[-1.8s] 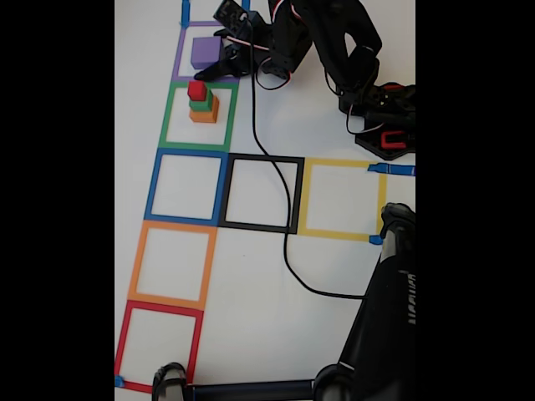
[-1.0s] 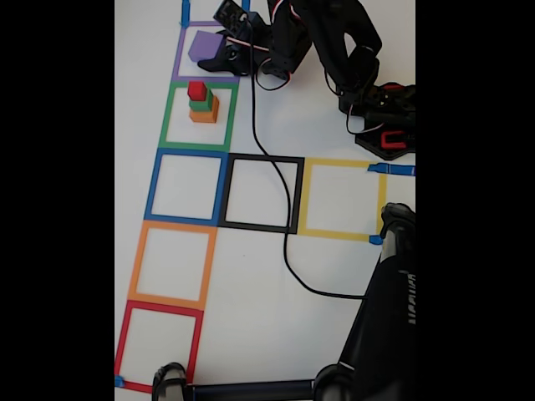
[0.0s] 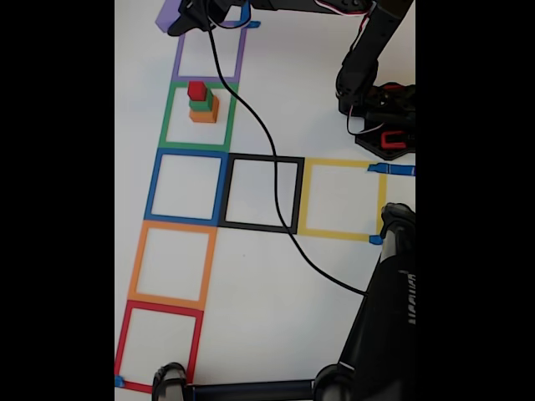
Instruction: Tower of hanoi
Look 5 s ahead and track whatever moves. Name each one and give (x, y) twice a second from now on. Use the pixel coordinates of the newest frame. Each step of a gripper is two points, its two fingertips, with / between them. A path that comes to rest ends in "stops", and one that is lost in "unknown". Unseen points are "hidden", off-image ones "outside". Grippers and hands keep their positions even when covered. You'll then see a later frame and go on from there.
purple cube: (172, 15) (184, 13) (206, 21) (221, 59) (202, 113) (186, 149) (181, 164) (190, 170) (188, 174) (186, 178) (185, 180)
black robot gripper: (182, 0)/(169, 33) (197, 0)/(185, 32) (220, 5)/(211, 45) (229, 37)/(228, 87) (204, 93)/(208, 135) (187, 128)/(193, 170) (181, 144)/(187, 184) (188, 150)/(196, 190) (186, 155)/(194, 193) (184, 159)/(192, 197) (183, 160)/(191, 198)

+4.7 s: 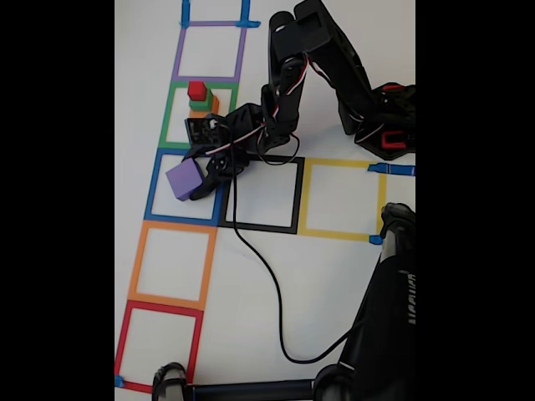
black robot gripper: (183, 160)/(191, 198) (183, 160)/(191, 198) (183, 160)/(193, 198) (190, 139)/(199, 175) (204, 89)/(209, 115) (217, 39)/(218, 56) (229, 16)/(226, 34) (213, 34)/(207, 67) (197, 52)/(189, 94) (193, 62)/(185, 103) (194, 69)/(187, 109)

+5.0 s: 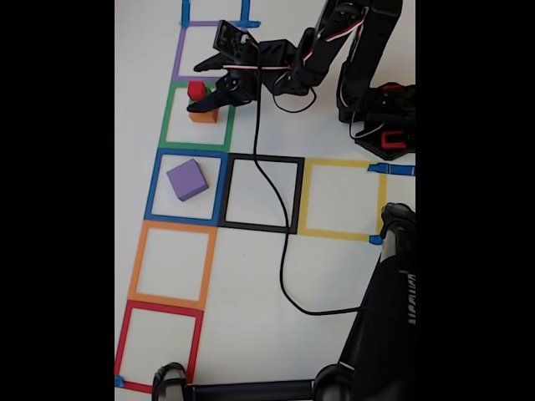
red cube: (196, 90) (196, 90) (196, 90) (196, 90) (196, 89) (194, 87) (188, 84) (176, 68) (192, 63) (202, 92) (196, 136)
black robot gripper: (194, 69)/(187, 109) (196, 74)/(190, 111) (197, 76)/(191, 107) (198, 78)/(193, 103) (199, 79)/(194, 100) (197, 78)/(192, 98) (191, 75)/(186, 95) (180, 57)/(175, 80) (194, 48)/(194, 77) (203, 78)/(204, 105) (197, 124)/(198, 147)

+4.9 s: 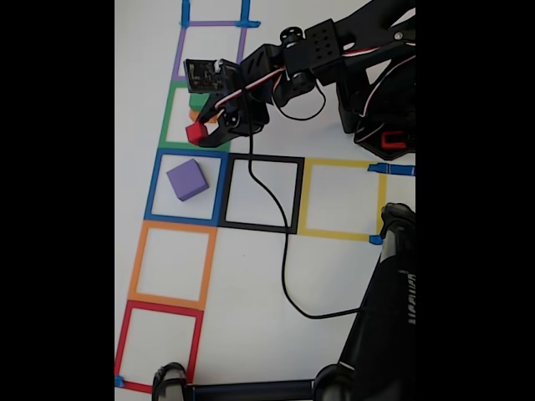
red cube: (197, 133) (190, 148) (182, 163) (177, 171) (180, 171) stops
black robot gripper: (198, 121)/(199, 144) (191, 136)/(192, 158) (183, 151)/(185, 173) (178, 160)/(181, 181) (179, 160)/(183, 183) (182, 160)/(188, 187) (180, 154)/(186, 177) (182, 118)/(184, 131) (208, 49)/(207, 62) (226, 8)/(222, 27) (210, 34)/(201, 71)

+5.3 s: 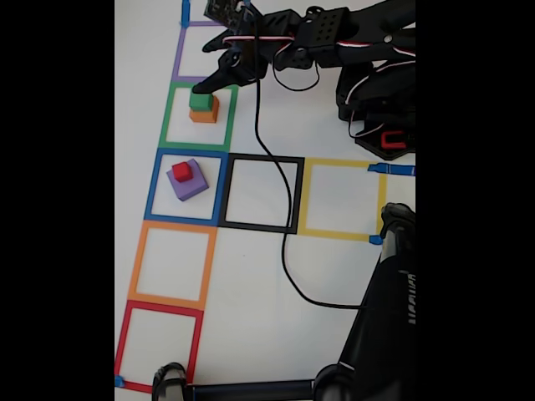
green cube: (201, 99) (201, 99) (201, 99) (201, 99) (201, 99) (201, 99) (200, 99) (200, 99) (193, 96) (181, 68) (193, 14)
black robot gripper: (202, 50)/(192, 90) (200, 59)/(191, 103) (203, 67)/(195, 110) (200, 76)/(193, 118) (199, 81)/(192, 119) (199, 84)/(192, 118) (199, 85)/(193, 115) (200, 86)/(194, 112) (193, 83)/(187, 108) (183, 55)/(177, 82) (197, 10)/(190, 27)

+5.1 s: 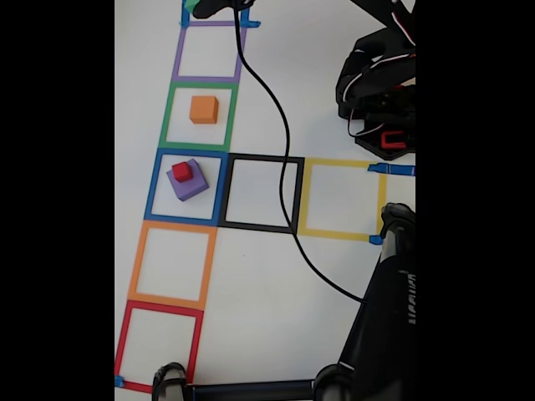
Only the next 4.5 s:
green cube: (196, 3) (218, 13) (206, 34) (209, 42) (210, 46) (210, 47) (210, 48) (210, 48) (210, 48) hidden
black robot gripper: (201, 0)/(194, 14) (221, 2)/(212, 26) (211, 23)/(199, 45) (214, 30)/(202, 52) (215, 34)/(201, 58) (204, 28)/(189, 56) (191, 9)/(184, 27) (208, 25)/(207, 41) (228, 54)/(231, 70) (209, 104)/(212, 130)

